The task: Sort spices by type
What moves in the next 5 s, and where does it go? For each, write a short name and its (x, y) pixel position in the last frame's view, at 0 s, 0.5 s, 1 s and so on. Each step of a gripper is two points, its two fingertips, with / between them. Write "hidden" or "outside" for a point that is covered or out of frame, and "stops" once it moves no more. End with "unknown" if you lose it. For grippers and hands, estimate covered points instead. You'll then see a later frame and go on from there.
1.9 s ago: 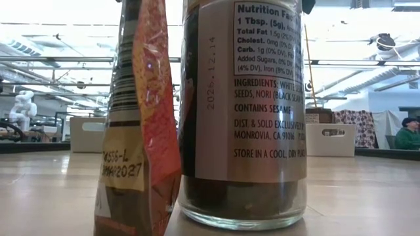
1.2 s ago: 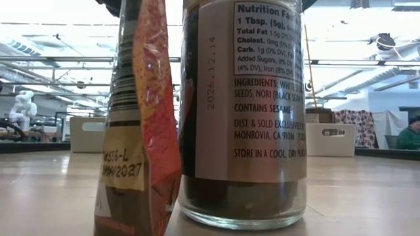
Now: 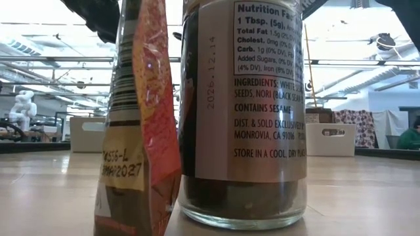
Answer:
orange and brown spice packet: hidden hidden hidden hidden hidden (320, 129) (320, 130) (322, 132) (314, 134) (305, 134) (305, 134)
robot's left gripper: (142, 46)/(142, 41) (147, 39)/(148, 33) (155, 28)/(156, 21) (161, 16)/(162, 6) (161, 16)/(162, 6) (161, 16)/(163, 6) (161, 16)/(163, 6) (161, 15)/(163, 4) (163, 11)/(165, 0) stops
robot's right gripper: (209, 139)/(218, 141) (213, 139)/(214, 140) (225, 105)/(226, 105) (282, 84)/(281, 85) (289, 106)/(286, 106) (308, 137)/(303, 136) (323, 143)/(317, 142) (324, 143)/(318, 142) (315, 135)/(298, 132) (294, 86)/(273, 84) (259, 53)/(273, 62)

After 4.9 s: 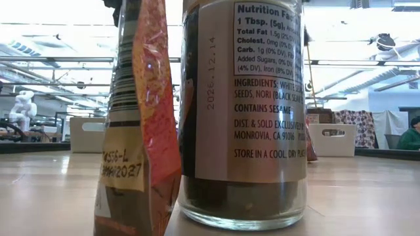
orange and brown spice packet: (305, 134) (305, 134) (305, 134) (306, 134) (301, 132) (300, 113) (299, 90) (302, 74) (315, 87) (318, 106) (318, 114)
robot's left gripper: (163, 11)/outside (164, 3)/outside outside outside (167, 5)/outside (171, 2)/outside (173, 6)/outside (173, 11)/outside (172, 17)/(175, 4) stops
robot's right gripper: (256, 48)/(266, 58) (280, 78)/(299, 81) (287, 105)/(309, 103) (293, 130)/(316, 126) (290, 138)/(306, 134) (296, 136)/(297, 135) (291, 107)/(291, 107) (308, 79)/(308, 79) (324, 95)/(324, 94) (323, 110)/(322, 110) (321, 113)/(321, 113)

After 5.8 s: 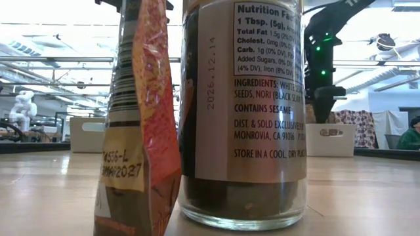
robot's left gripper: (172, 17)/(176, 5) (172, 17)/(176, 5) (172, 17)/(176, 5) (172, 17)/(176, 5) (172, 17)/(176, 5) (172, 17)/(176, 5) (172, 18)/(175, 5) (172, 18)/(175, 5) (177, 17)/(178, 3) outside outside
robot's right gripper: (319, 125)/(319, 125) (320, 126)/(320, 126) (327, 134)/(326, 134) (324, 134)/(323, 133) (324, 130)/(322, 128) (319, 119)/(316, 117) (320, 105)/(317, 104) (315, 89)/(314, 94) (299, 73)/(294, 82) (277, 48)/(272, 62) (263, 12)/(262, 34)

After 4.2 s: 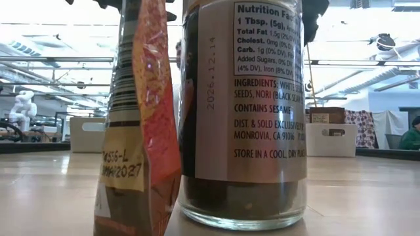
orange and brown spice packet: (139, 118) (139, 118) (139, 118) (139, 118) (139, 118) (139, 119) (125, 52) hidden hidden hidden (311, 55)
robot's left gripper: (178, 14)/outside outside outside outside outside outside outside outside outside (268, 28)/(268, 28) (300, 37)/(300, 37)
robot's right gripper: (287, 64)/(282, 74) (268, 34)/(265, 51) outside/(268, 20) outside outside outside outside outside outside outside outside

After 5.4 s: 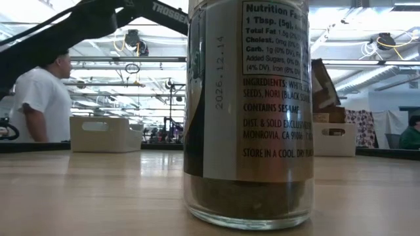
orange and brown spice packet: (318, 88) (315, 89) (306, 102) (307, 111) (308, 119) (312, 127) stops
robot's left gripper: (306, 65)/(306, 65) (304, 68)/(304, 68) (301, 84)/(301, 84) (302, 86)/(302, 86) (304, 97)/(304, 97) (302, 97)/(305, 96) (301, 83)/(305, 81) (293, 50)/(297, 44) outside outside outside

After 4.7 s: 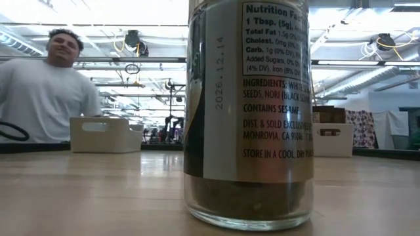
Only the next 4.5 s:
robot's left gripper: outside outside (175, 29)/(172, 12) (190, 47)/(190, 22) (198, 65)/(200, 48) (206, 83)/(208, 71) (213, 94)/(219, 78) (226, 75)/(230, 60) (226, 75)/(225, 62) (225, 88)/(225, 81)
robot's right gripper: outside outside outside outside/(249, 3) (236, 13)/(240, 30) (241, 20)/(244, 35) (243, 23)/(246, 37) (247, 27)/(249, 40) stops

